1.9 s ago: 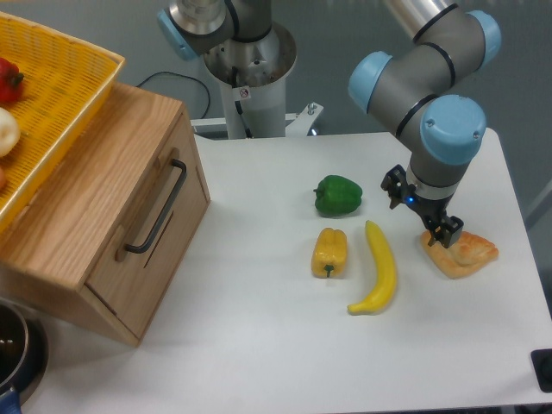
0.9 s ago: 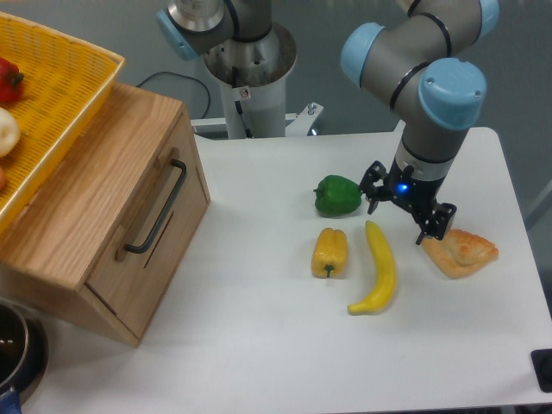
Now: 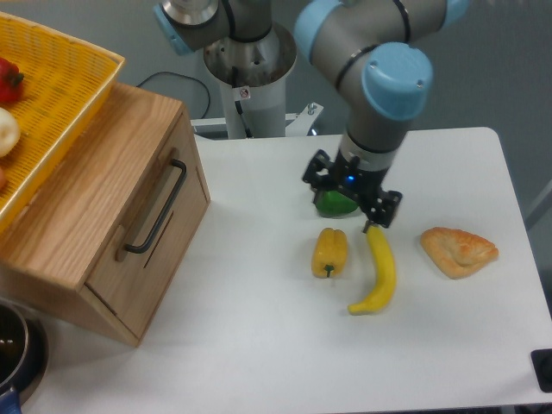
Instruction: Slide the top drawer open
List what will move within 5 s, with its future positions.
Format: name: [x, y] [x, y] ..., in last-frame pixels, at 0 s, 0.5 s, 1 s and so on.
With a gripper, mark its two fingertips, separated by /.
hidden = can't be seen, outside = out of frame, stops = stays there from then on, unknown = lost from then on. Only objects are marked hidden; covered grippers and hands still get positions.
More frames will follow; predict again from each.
gripper: [364, 229]/[317, 203] [292, 199]/[250, 176] [262, 194]/[212, 169] [241, 217]/[189, 191] [223, 222]/[172, 198] [210, 219]/[160, 195] [210, 219]/[160, 195] [206, 220]/[157, 197] [207, 222]/[157, 199] [208, 227]/[159, 203] [212, 227]/[162, 204]

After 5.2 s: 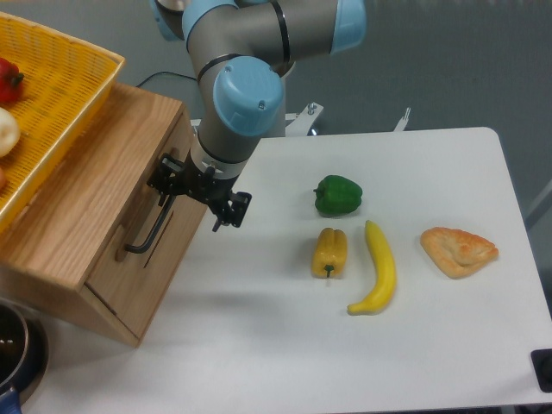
wooden top drawer with black handle: [97, 204] [100, 205] [105, 207] [119, 211] [128, 214] [133, 216] [139, 218] [147, 221] [155, 223] [163, 226] [170, 228]
gripper: [213, 228]/[163, 205] [217, 228]/[168, 205] [223, 230]/[173, 208] [239, 230]/[189, 210] [251, 231]/[200, 211] [254, 233]/[203, 213] [255, 234]/[204, 215] [269, 239]/[217, 221] [282, 239]/[230, 222] [287, 239]/[235, 223] [293, 239]/[241, 222]

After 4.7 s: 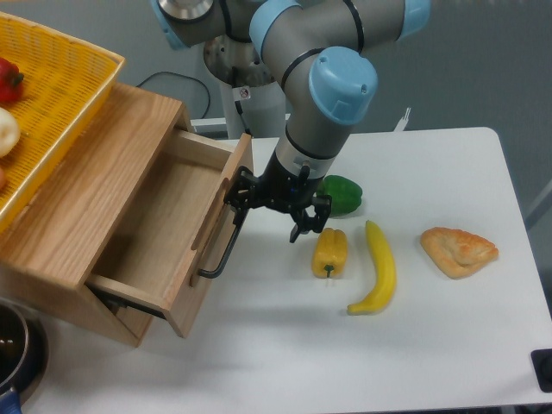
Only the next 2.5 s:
wooden top drawer with black handle: [166, 227] [172, 229] [176, 231] stops
gripper: [289, 239]/[237, 223] [297, 238]/[245, 222] [302, 237]/[250, 221] [305, 237]/[253, 221] [310, 234]/[256, 218] [351, 242]/[297, 225]

